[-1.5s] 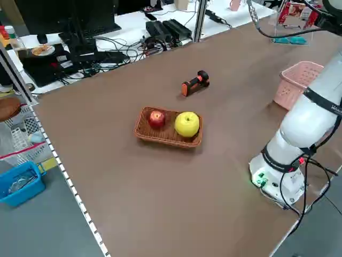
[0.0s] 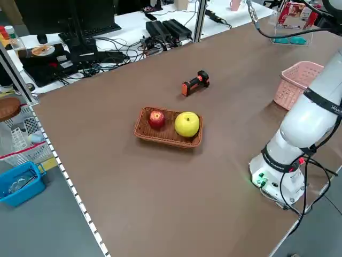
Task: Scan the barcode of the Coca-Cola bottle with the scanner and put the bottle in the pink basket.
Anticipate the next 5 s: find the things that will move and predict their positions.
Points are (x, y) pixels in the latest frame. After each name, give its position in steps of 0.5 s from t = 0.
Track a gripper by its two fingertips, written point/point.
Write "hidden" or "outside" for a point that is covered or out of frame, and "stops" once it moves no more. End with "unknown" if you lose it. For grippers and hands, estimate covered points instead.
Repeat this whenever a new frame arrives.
left gripper: outside outside outside (189, 30)/(198, 31) (196, 50)/(203, 45) (198, 62)/(205, 59) (199, 72)/(206, 72) (200, 82)/(207, 86) (199, 83)/(206, 88) (197, 85)/(205, 89) (196, 86)/(204, 90)

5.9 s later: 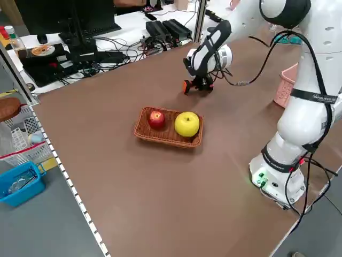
black and orange barcode scanner: (198, 86) (198, 77) (199, 69) (204, 61) (211, 53) (218, 45) (220, 44) stops
red Coca-Cola bottle: (279, 18) (277, 20) (276, 21) (269, 25) (260, 29) (251, 34) (247, 36) (243, 37) stops
left gripper: (198, 88)/(203, 90) (198, 80)/(203, 82) (197, 72)/(202, 75) (202, 65)/(207, 68) (209, 57)/(213, 61) (216, 50)/(219, 53) stops

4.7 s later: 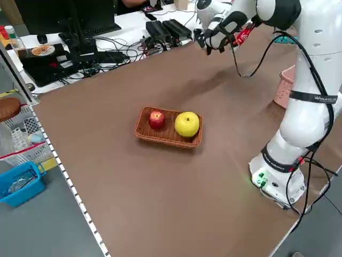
black and orange barcode scanner: (221, 44) (221, 44) (221, 45) (221, 46) (217, 51) (206, 61) (203, 65) (200, 69) (198, 75) (196, 78) (195, 79)
red Coca-Cola bottle: (243, 36) (244, 36) (249, 35) (271, 34) (285, 34) hidden hidden hidden hidden hidden hidden
left gripper: (218, 49)/(222, 52) (218, 49)/(222, 52) (218, 50)/(222, 53) (218, 51)/(222, 55) (215, 55)/(218, 59) (205, 64)/(209, 68) (202, 68)/(207, 71) (199, 72)/(204, 75) (197, 77)/(201, 80) (195, 80)/(200, 83) (194, 81)/(199, 84)

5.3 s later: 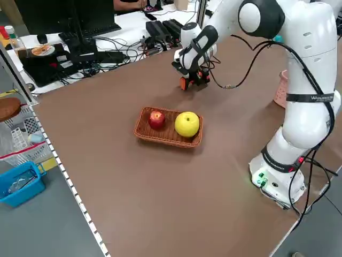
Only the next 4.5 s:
left gripper: (194, 82)/(199, 85) (194, 82)/(199, 85) (193, 82)/(200, 86) (193, 83)/(201, 86) (192, 84)/(201, 87) (183, 77)/(190, 77) (175, 71)/(178, 67) (168, 56)/(173, 50) (164, 28)/(176, 20) outside

